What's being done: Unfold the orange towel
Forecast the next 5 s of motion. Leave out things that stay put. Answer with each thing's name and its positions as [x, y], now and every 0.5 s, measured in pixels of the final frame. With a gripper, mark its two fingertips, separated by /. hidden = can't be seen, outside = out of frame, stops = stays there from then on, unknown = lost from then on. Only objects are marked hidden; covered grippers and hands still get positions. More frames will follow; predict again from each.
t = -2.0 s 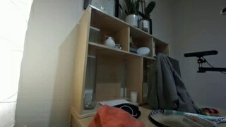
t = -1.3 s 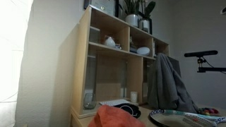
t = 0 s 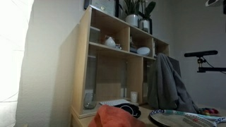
gripper: outside [219, 41]/outside [200, 40]/[219, 37] [194, 38]/[214, 35] [194, 38]/[214, 35] [194, 38]/[214, 35] [193, 43]/[216, 41] [187, 49]/[218, 48] [179, 61]/[212, 62] [172, 67]/[202, 68] [170, 69]/[200, 71]

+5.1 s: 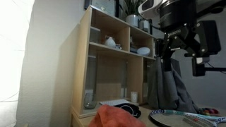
gripper: [168, 71]/[198, 75] [154, 105]/[187, 122] outside outside outside outside [124, 126]/outside outside outside outside outside

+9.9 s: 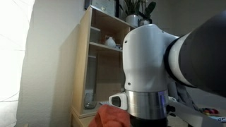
orange towel: [116, 119] [116, 119] [116, 119] [116, 119] [116, 120] [119, 121] [128, 122] [142, 120] [157, 118] [162, 115] [167, 111]
gripper: outside outside outside outside outside outside outside [166, 118]/[166, 118] [162, 112]/[162, 112] [163, 110]/[163, 110] [166, 97]/[166, 97]

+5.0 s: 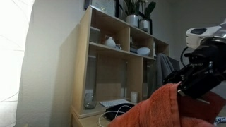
orange towel: [167, 111] [168, 112] [168, 112] [167, 112] [157, 103] [147, 94] [136, 85] [138, 82] [141, 79] [145, 77] [145, 77]
gripper: [166, 97]/[166, 97] [166, 100]/[166, 100] [166, 100]/[166, 100] [166, 100]/[166, 100] [154, 84]/[154, 84] [138, 64]/[138, 64] [128, 47]/[128, 47] [123, 31]/[123, 31] [122, 18]/[122, 18] [122, 21]/[122, 21] [122, 21]/[122, 21]

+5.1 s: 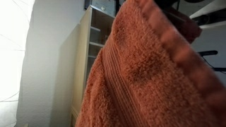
orange towel: [145, 77] [145, 77] [134, 73] [122, 69] [116, 66] [114, 65] [114, 64] [119, 66] [125, 68] [132, 69] [137, 71]
gripper: [122, 21]/[122, 21] [122, 21]/[122, 21] [121, 20]/[121, 20] outside outside outside outside outside outside outside [97, 9]/[97, 9]

